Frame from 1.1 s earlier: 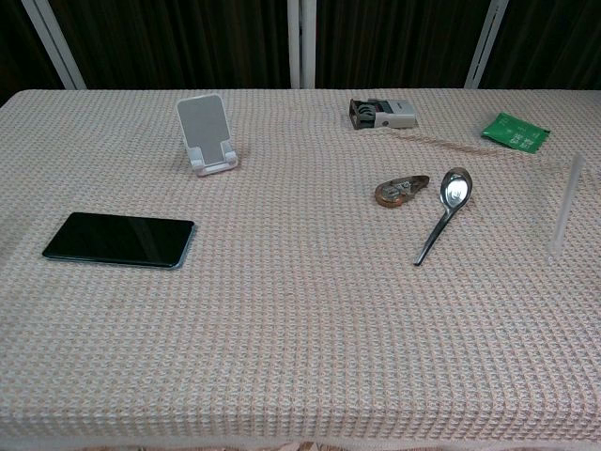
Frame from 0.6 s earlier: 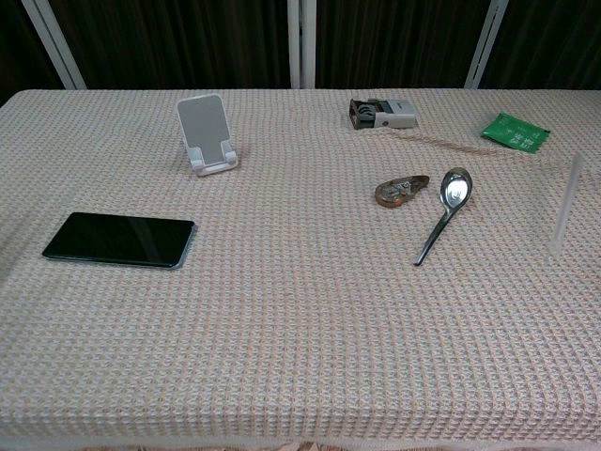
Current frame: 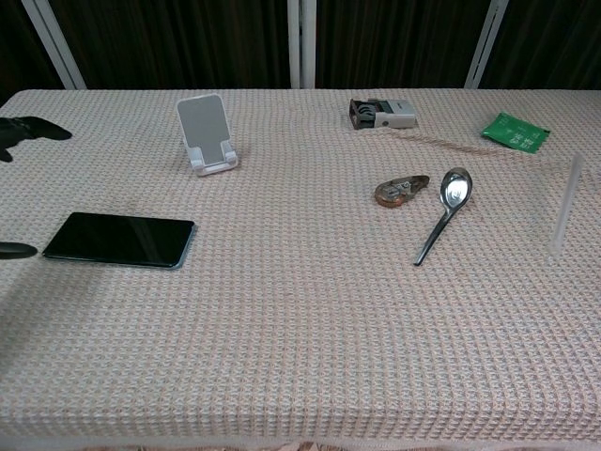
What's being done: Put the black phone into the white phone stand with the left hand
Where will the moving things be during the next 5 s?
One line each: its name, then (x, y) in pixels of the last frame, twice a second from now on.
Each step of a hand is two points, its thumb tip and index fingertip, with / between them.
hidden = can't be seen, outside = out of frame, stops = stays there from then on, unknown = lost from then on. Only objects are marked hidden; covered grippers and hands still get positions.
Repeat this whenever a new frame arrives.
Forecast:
black phone: (122, 240) (122, 240) (122, 240) (121, 240) (119, 239) (116, 231) (108, 209) (92, 123) (133, 65) (186, 70) (203, 83)
left robot hand: (37, 251)/(71, 136) (90, 271)/(134, 179) (94, 271)/(139, 200) (94, 270)/(133, 213) (91, 267)/(129, 215) (87, 259)/(126, 207) (79, 237)/(120, 185) (58, 146)/(111, 97) (93, 62)/(164, 34) (143, 57)/(220, 51) (166, 70)/(238, 79)

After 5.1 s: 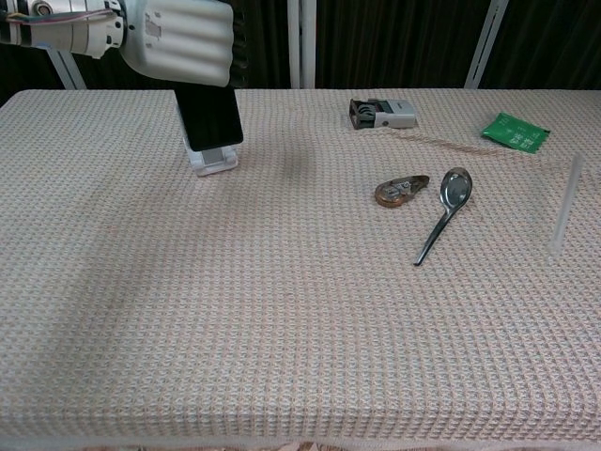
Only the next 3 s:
black phone: (205, 86) (212, 97) (205, 102) (198, 103) stops
left robot hand: (169, 73)/(239, 85) (178, 83)/(249, 96) (171, 86)/(241, 98) (163, 84)/(248, 98) (155, 83)/(255, 96) (130, 89)/(234, 78) (94, 101)/(201, 49)

